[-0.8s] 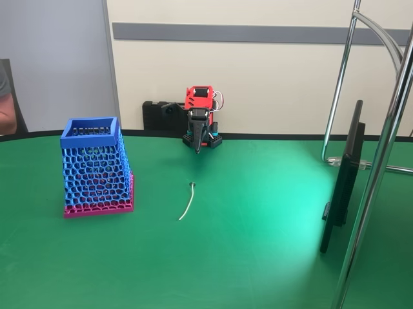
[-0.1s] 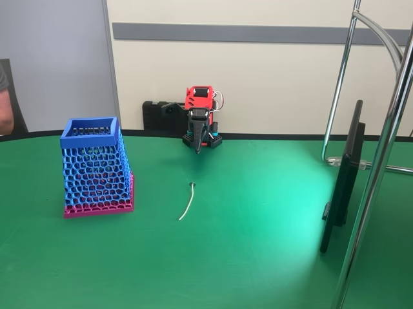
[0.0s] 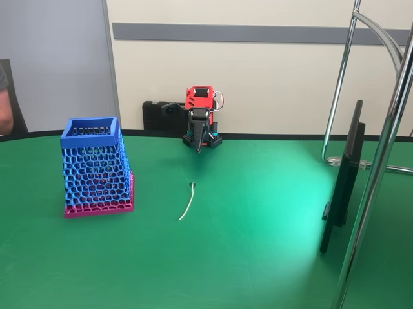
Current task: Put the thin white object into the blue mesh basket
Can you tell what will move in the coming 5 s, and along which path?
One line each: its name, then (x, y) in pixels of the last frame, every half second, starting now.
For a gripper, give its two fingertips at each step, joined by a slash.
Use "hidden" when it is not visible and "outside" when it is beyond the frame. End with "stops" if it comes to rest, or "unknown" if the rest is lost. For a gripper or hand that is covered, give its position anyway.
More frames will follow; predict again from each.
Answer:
black robot gripper: (197, 152)/(198, 153) (197, 152)/(198, 153) (197, 152)/(198, 154) (196, 154)/(196, 155) (194, 157)/(194, 158) (191, 162)/(193, 163) (189, 167)/(191, 167) (189, 173)/(192, 172) (191, 179)/(194, 178) (191, 183)/(195, 182) (190, 185)/(196, 185)

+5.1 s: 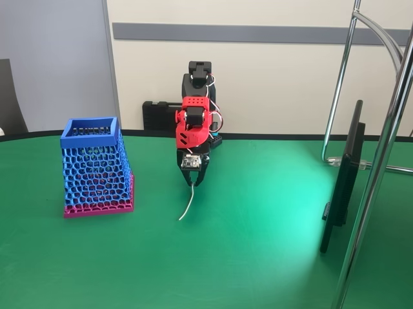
thin white wick with metal tab: (189, 201) (189, 201) (189, 203) (182, 200) (164, 177) (134, 131) (117, 129) (101, 126) (101, 179) (104, 186) (104, 186)
black robot gripper: (190, 186)/(196, 186) (190, 189)/(196, 188) (192, 190)/(196, 190) (191, 189)/(195, 189) (182, 173)/(186, 173) (160, 140)/(166, 142) (132, 128)/(139, 129) (105, 116)/(112, 116) (76, 81)/(92, 97) (116, 72)/(122, 88) (170, 110)/(172, 119)

